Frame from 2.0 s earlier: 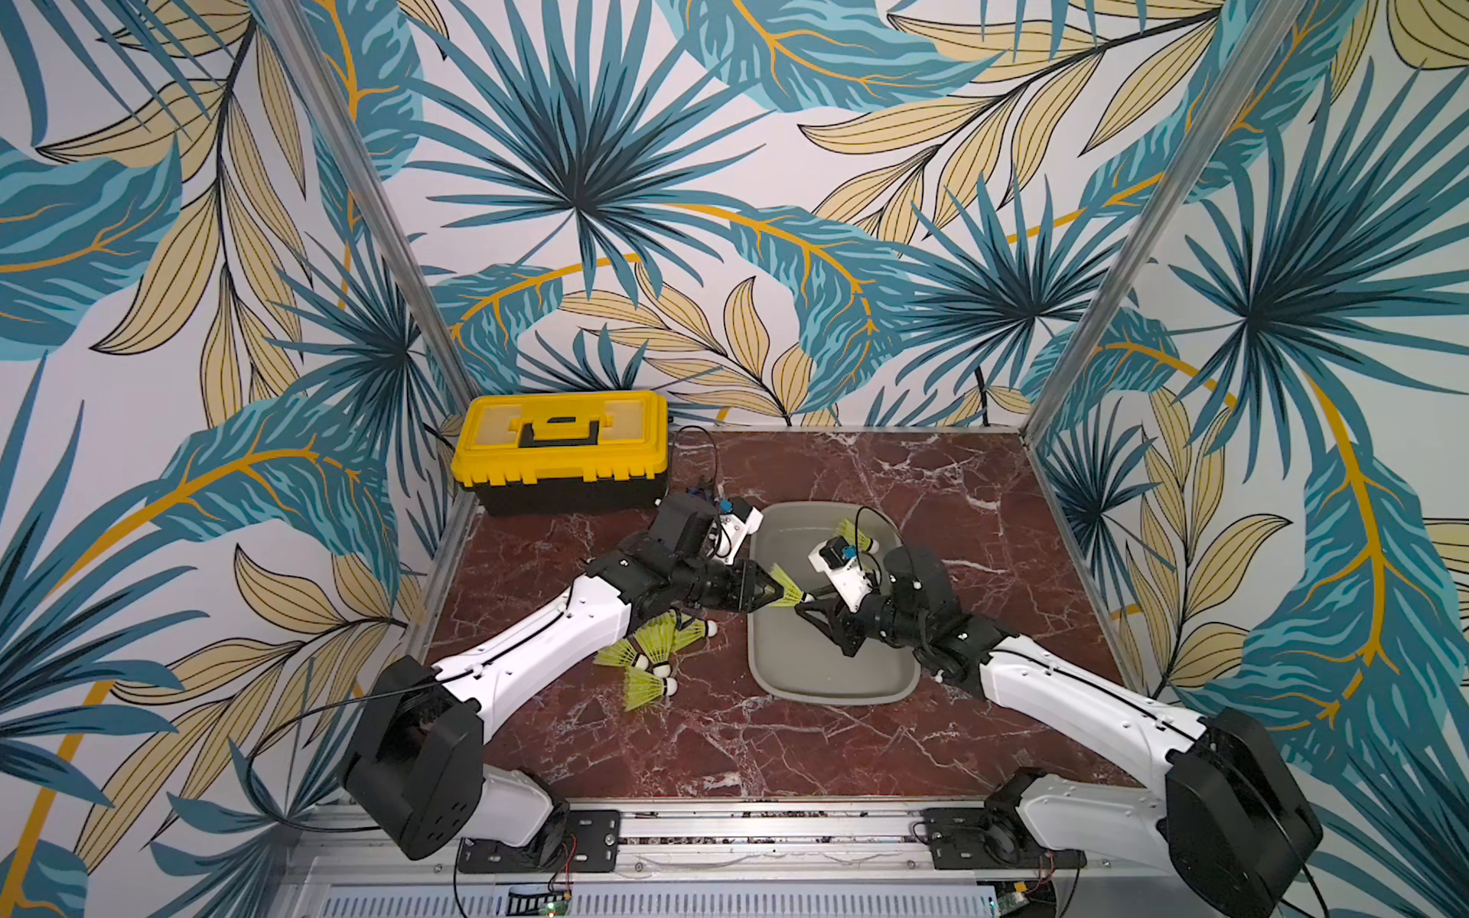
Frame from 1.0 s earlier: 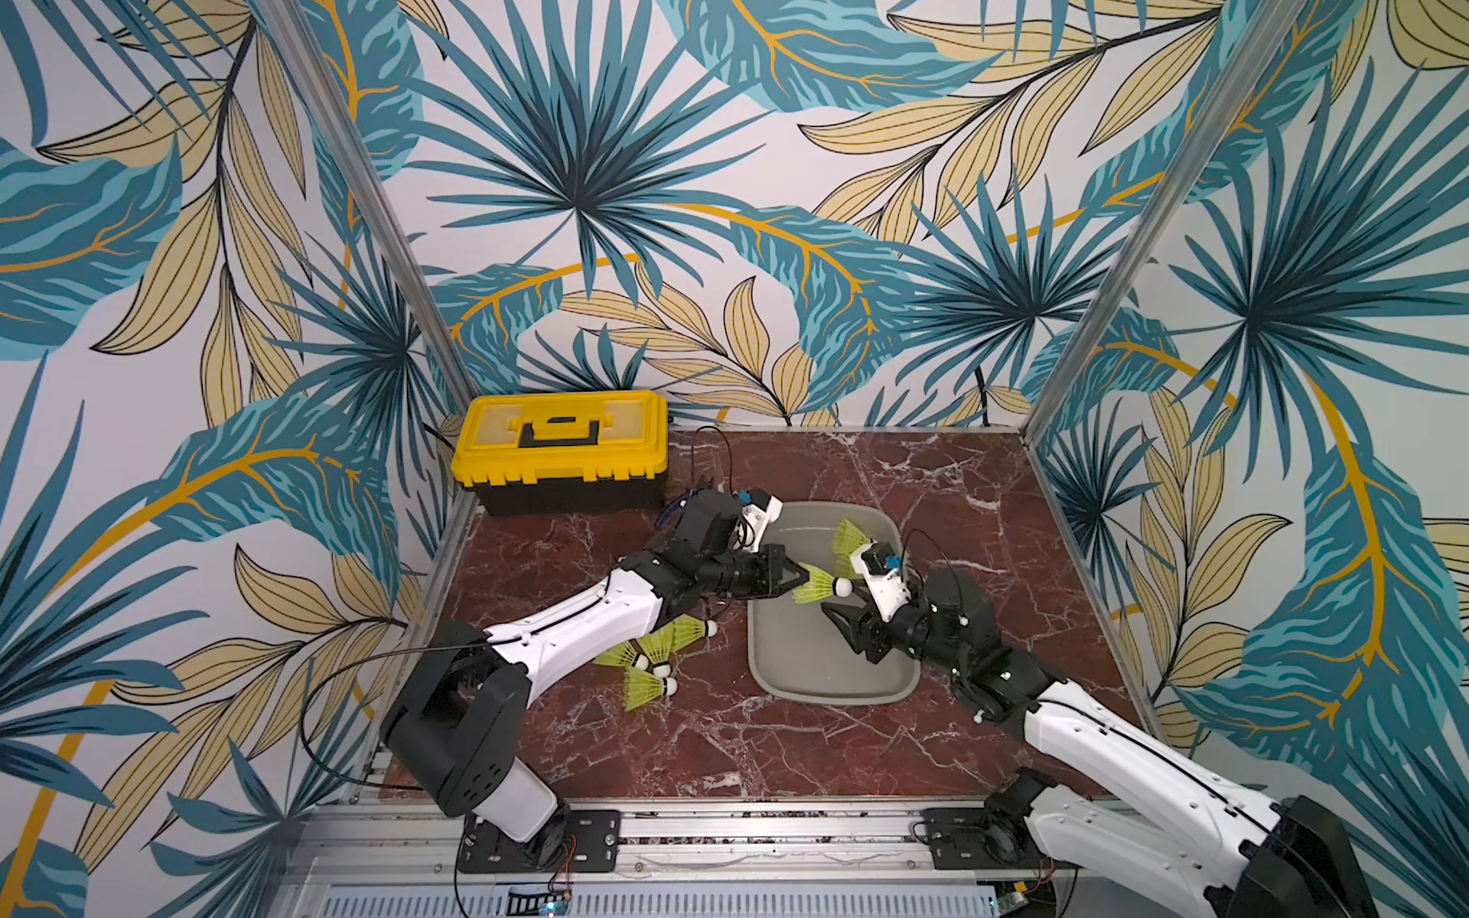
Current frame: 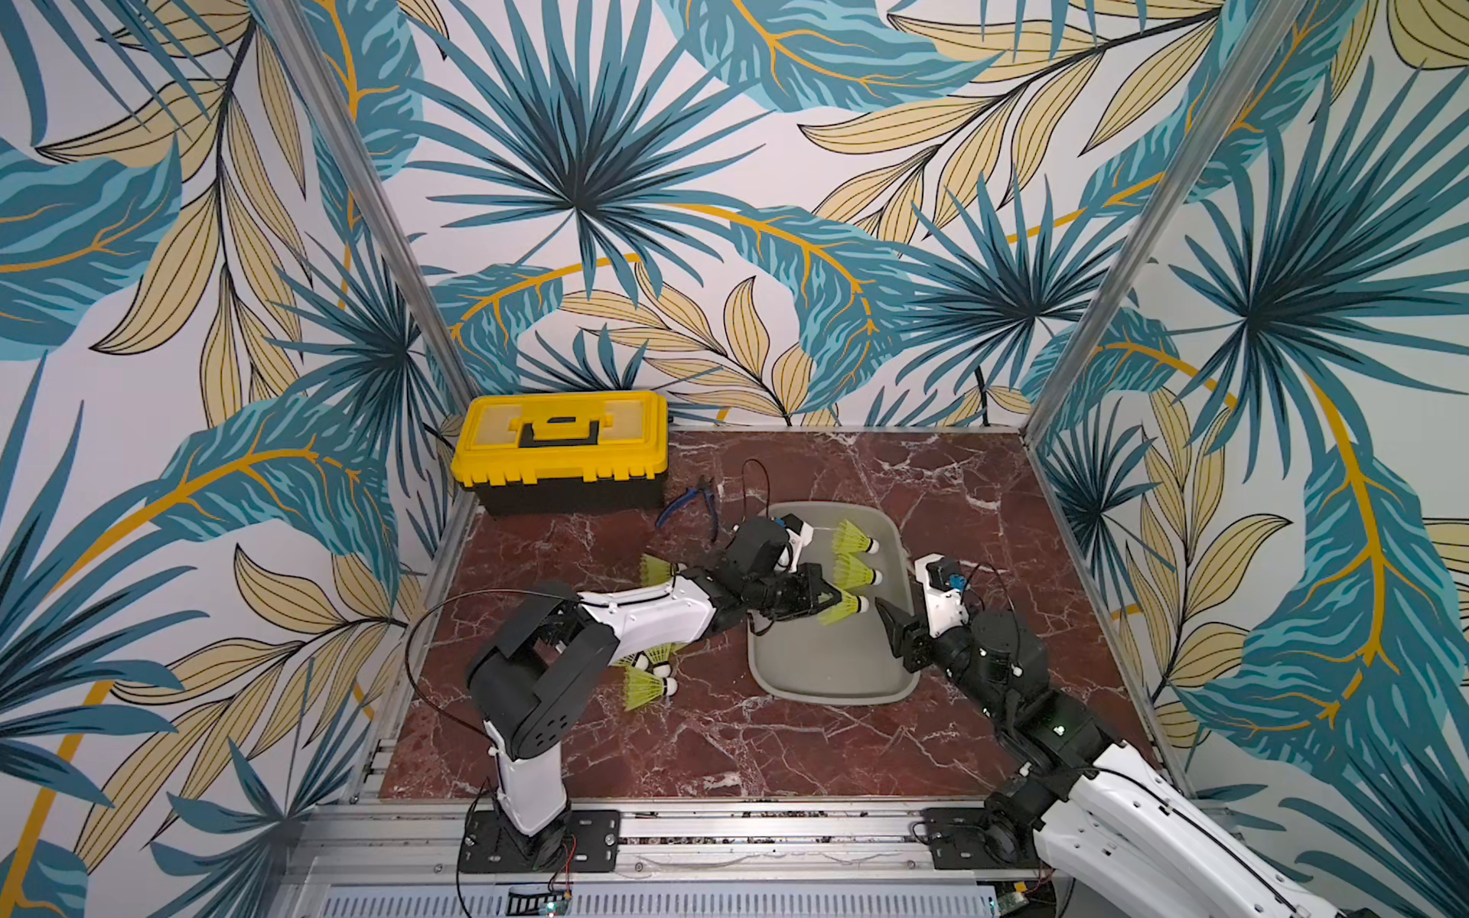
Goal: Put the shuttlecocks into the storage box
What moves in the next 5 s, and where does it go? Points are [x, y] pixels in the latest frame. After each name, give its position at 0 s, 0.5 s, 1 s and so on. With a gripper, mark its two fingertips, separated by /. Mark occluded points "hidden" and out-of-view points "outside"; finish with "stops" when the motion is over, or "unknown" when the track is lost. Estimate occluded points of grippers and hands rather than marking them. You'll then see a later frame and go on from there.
left gripper: [842, 592]/[838, 601] [856, 597]/[854, 606] [862, 593]/[860, 602] [863, 594]/[861, 603] [861, 598]/[859, 607] [862, 596]/[859, 605] [863, 590]/[862, 600] [864, 585]/[864, 598] [865, 580]/[867, 595] [846, 569]/[847, 585] [799, 546]/[796, 562]

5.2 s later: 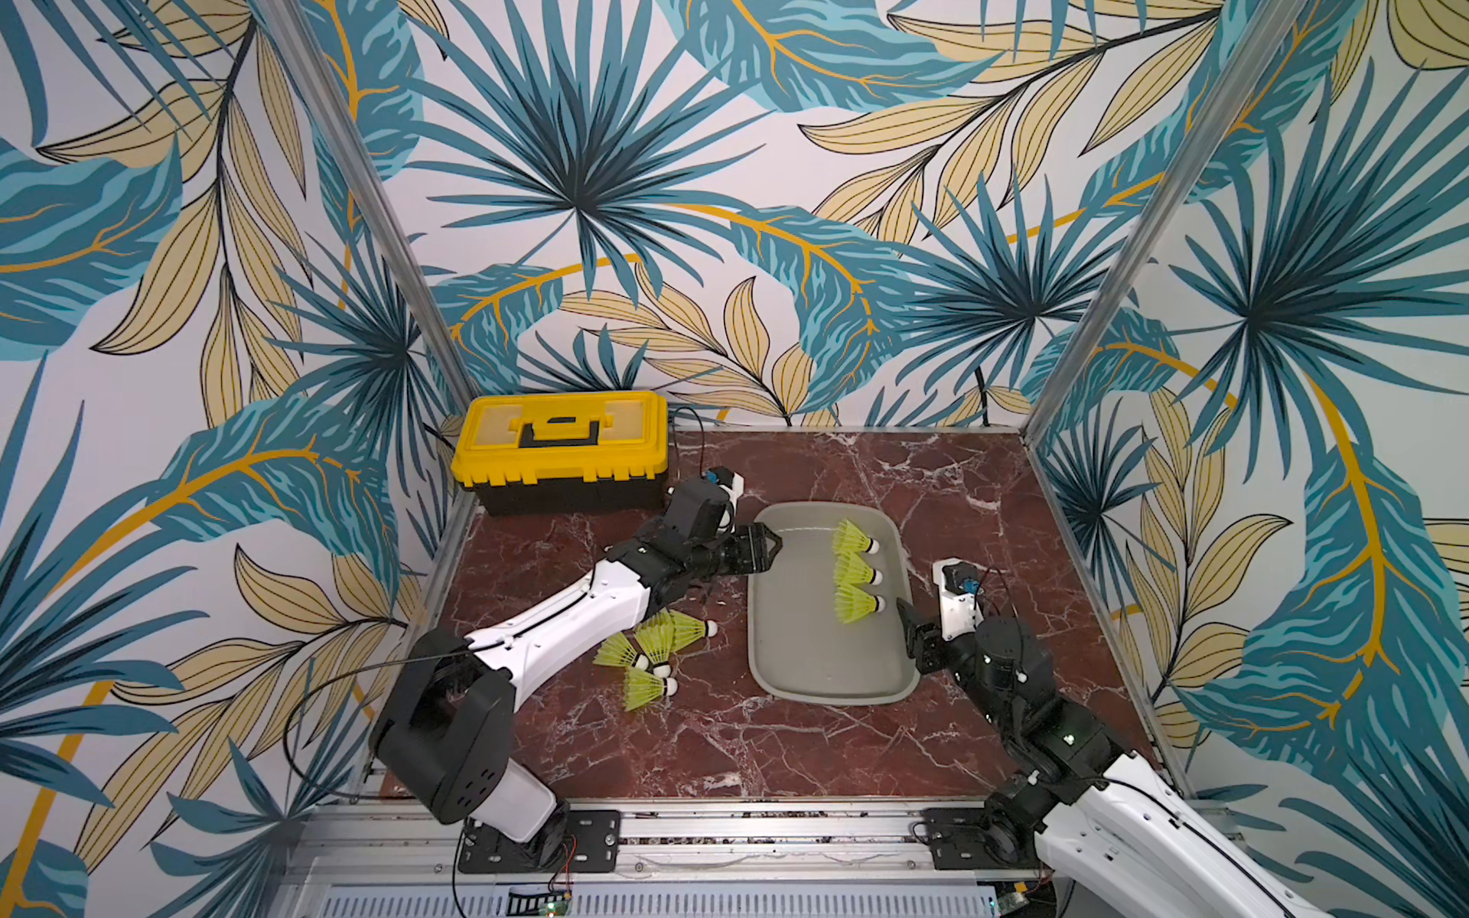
yellow shuttlecock: [689, 631] [689, 631] [689, 631] [689, 631] [689, 631] [689, 631] [688, 629] [701, 610] [741, 592] [757, 590] [757, 588]
left gripper: [780, 537]/[776, 553] [727, 571]/[721, 594] [704, 596]/[695, 618] [699, 606]/[691, 626] [698, 612]/[691, 629] [697, 618]/[691, 633] [696, 621]/[692, 634] [708, 602]/[703, 612] [742, 583]/[739, 592] [757, 581]/[755, 590] [759, 579]/[757, 588]
right gripper: [900, 597]/[897, 604] [896, 595]/[892, 602] [892, 594]/[888, 601] [891, 594]/[886, 601] [889, 594]/[885, 601] [887, 594]/[883, 601] [885, 595]/[880, 602] [870, 600]/[864, 607] [819, 602]/[810, 609] [783, 599]/[771, 610] [777, 597]/[765, 609]

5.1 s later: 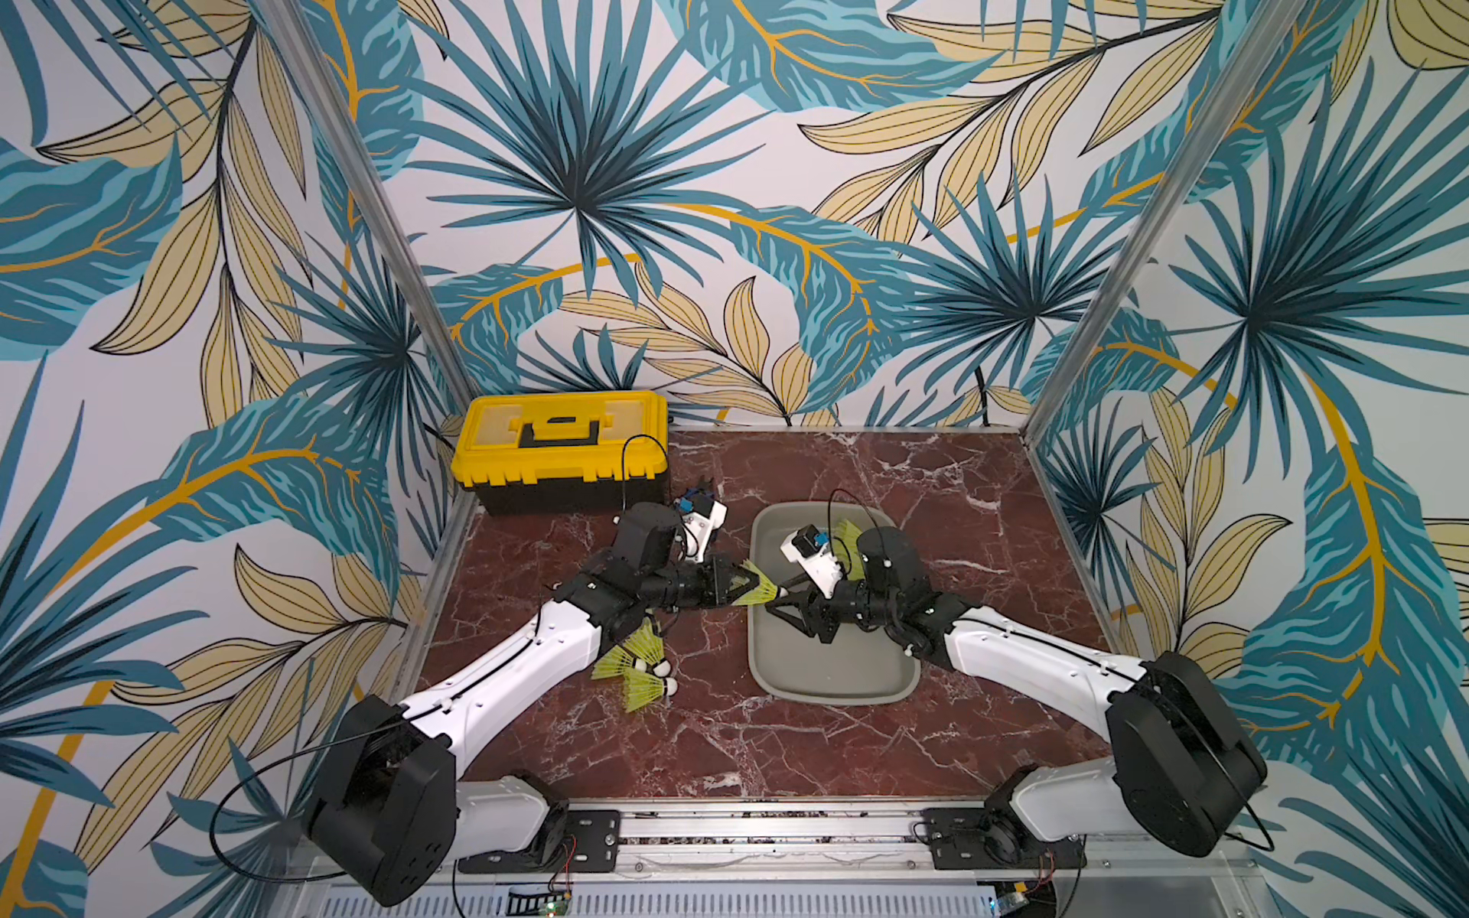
yellow shuttlecock: [757, 588] [760, 588] [764, 588] [764, 588] [774, 573] [807, 586] [839, 613] [846, 635] [848, 646] [854, 642] [858, 637]
left gripper: [760, 578]/[757, 588] [764, 578]/[762, 588] [757, 590]/[755, 599] [755, 590]/[753, 599] [770, 570]/[768, 579] [803, 580]/[801, 589] [836, 605]/[833, 614] [845, 625]/[841, 634] [848, 634]/[845, 644] [855, 631]/[853, 640] [862, 626]/[859, 635]
right gripper: [776, 597]/[764, 608] [778, 594]/[769, 608] [780, 597]/[774, 608] [783, 597]/[774, 610] [814, 597]/[805, 606] [857, 590]/[850, 597] [882, 587]/[878, 593] [888, 589]/[884, 596] stops

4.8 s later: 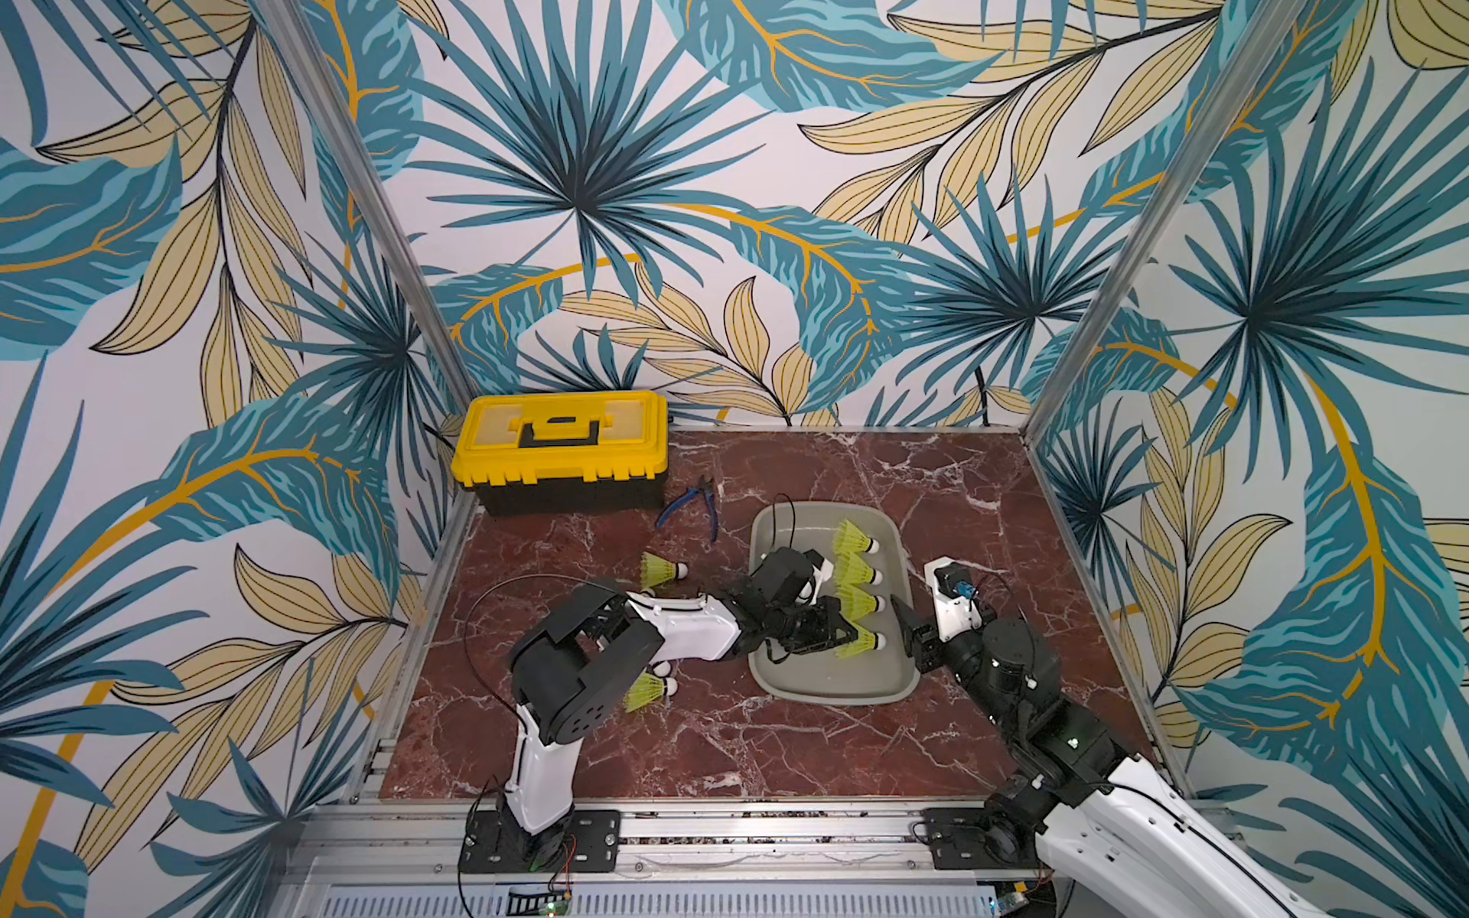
left gripper: [858, 629]/[856, 638] [865, 622]/[863, 631] [865, 622]/[863, 631] [866, 621]/[865, 632] [868, 620]/[867, 633] [868, 618]/[868, 631] [821, 574]/[819, 589] [747, 546]/[745, 563] [658, 531]/[656, 549] [653, 545]/[650, 561] [660, 558]/[656, 570]

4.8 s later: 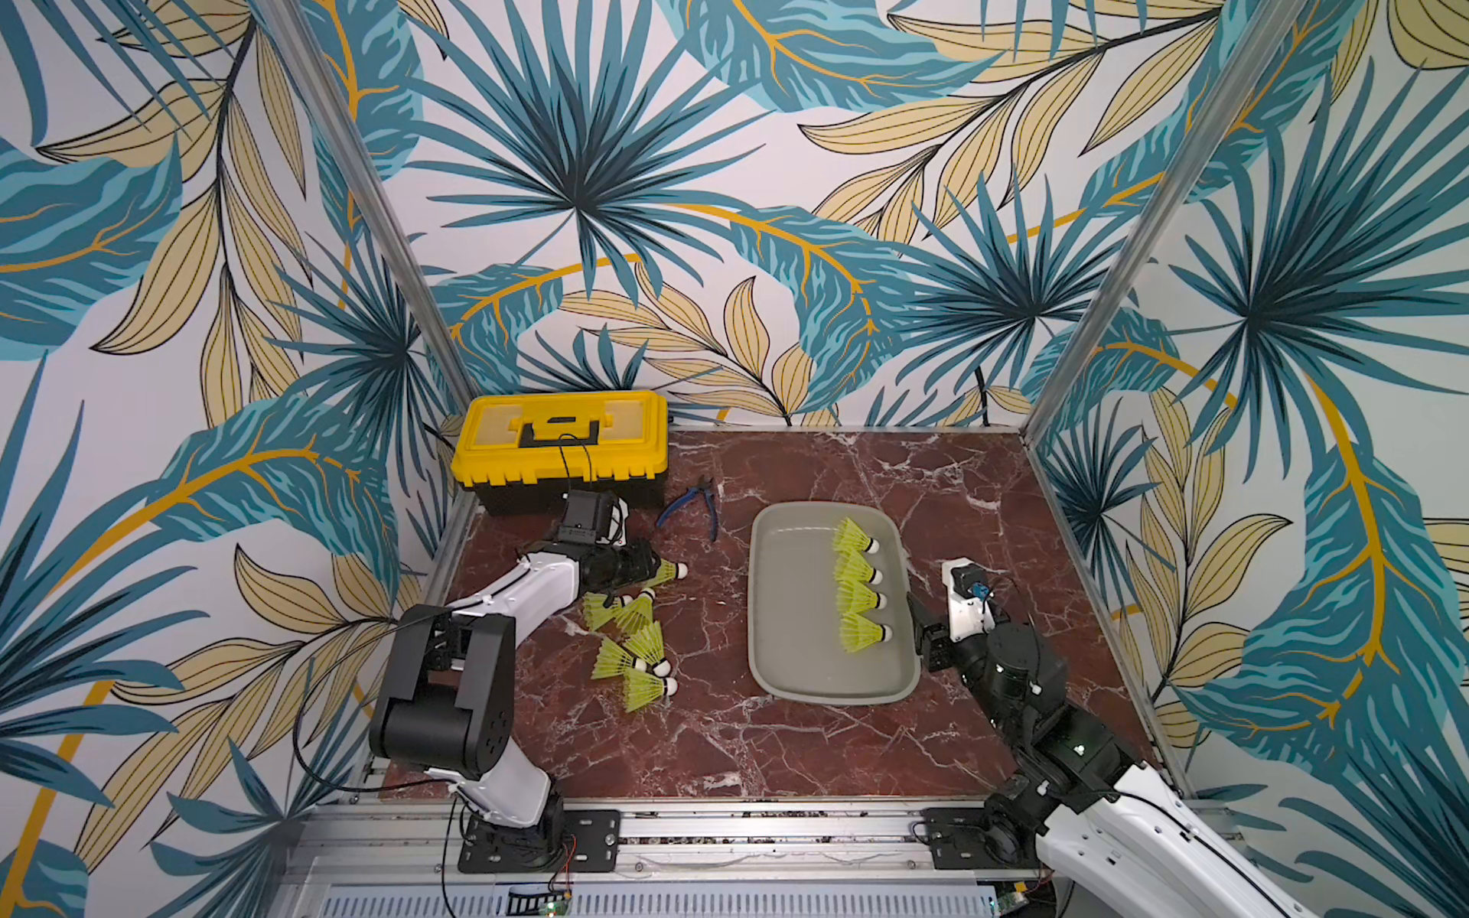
yellow shuttlecock: [661, 569] [661, 569] [683, 552] [717, 552] [756, 571] [758, 578] stops
left gripper: [661, 555]/[656, 569] [659, 562]/[656, 571] [680, 544]/[677, 553] [714, 543]/[711, 552] [752, 562]/[750, 571] [757, 569]/[755, 578] stops
right gripper: [911, 588]/[907, 594] [911, 588]/[907, 594] [870, 590]/[862, 597] [826, 588]/[817, 595] [792, 583]/[782, 590] [782, 584]/[770, 594] [778, 590]/[767, 601] [780, 589]/[770, 600] [782, 588]/[772, 599] [784, 588]/[774, 601] [799, 591]/[787, 601]

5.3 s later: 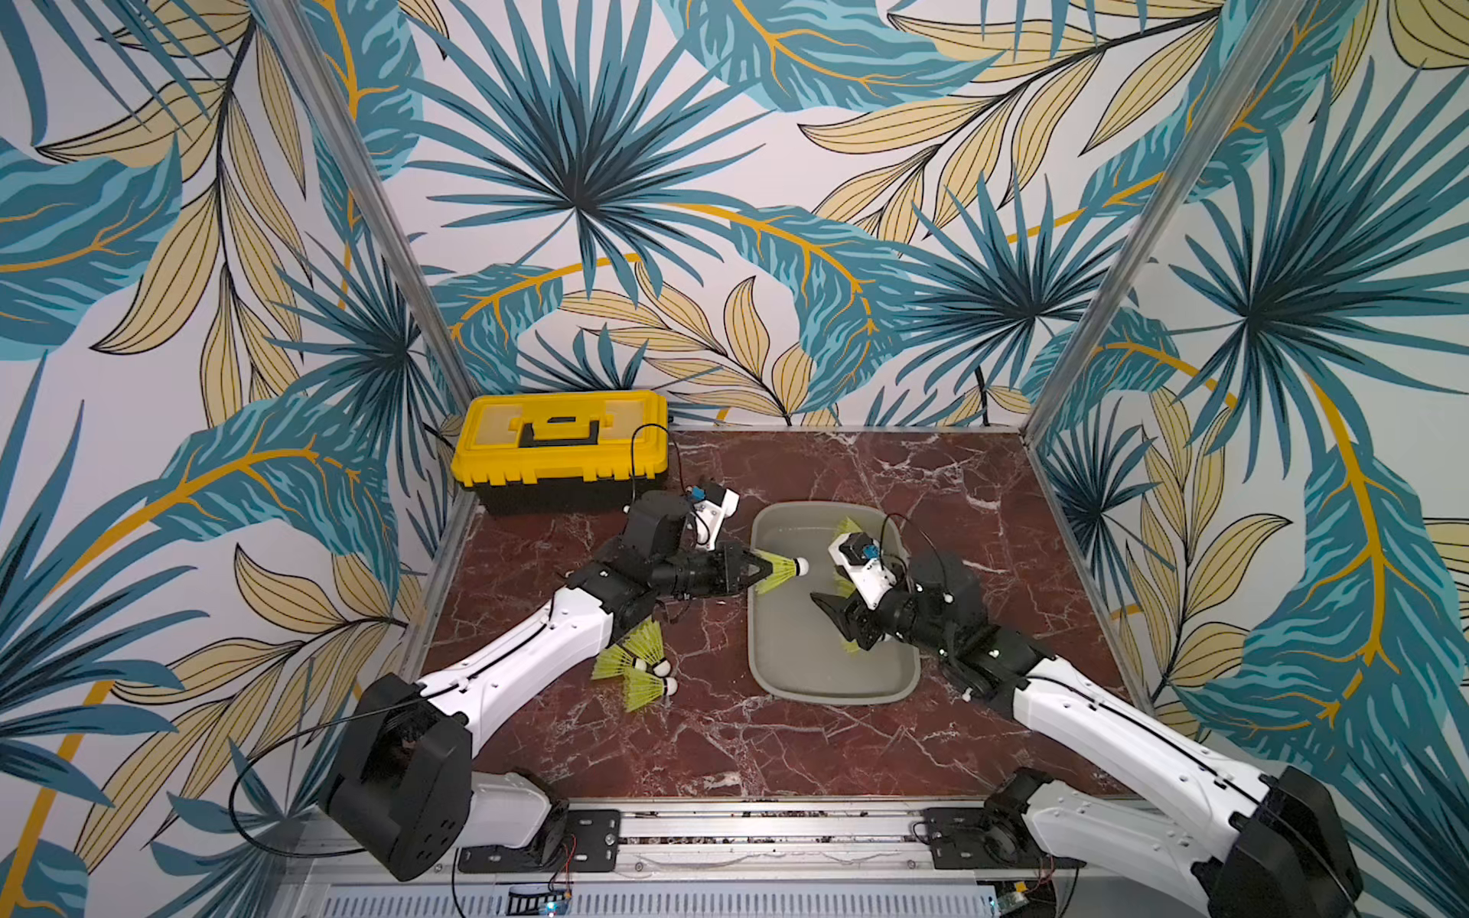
yellow shuttlecock: [778, 569] [813, 594] [843, 633] [861, 659] [861, 666] [862, 668] [863, 671] stops
left gripper: [774, 565]/[771, 574] [810, 590]/[808, 599] [839, 626]/[837, 635] [857, 650]/[855, 659] [858, 656]/[856, 666] [861, 657]/[859, 667] [864, 658]/[862, 667] stops
right gripper: [819, 592]/[808, 597] [870, 574]/[863, 581] [893, 594]/[886, 604] [907, 607]/[900, 618] [907, 608]/[902, 620] [904, 600]/[899, 610] [901, 591]/[896, 601] stops

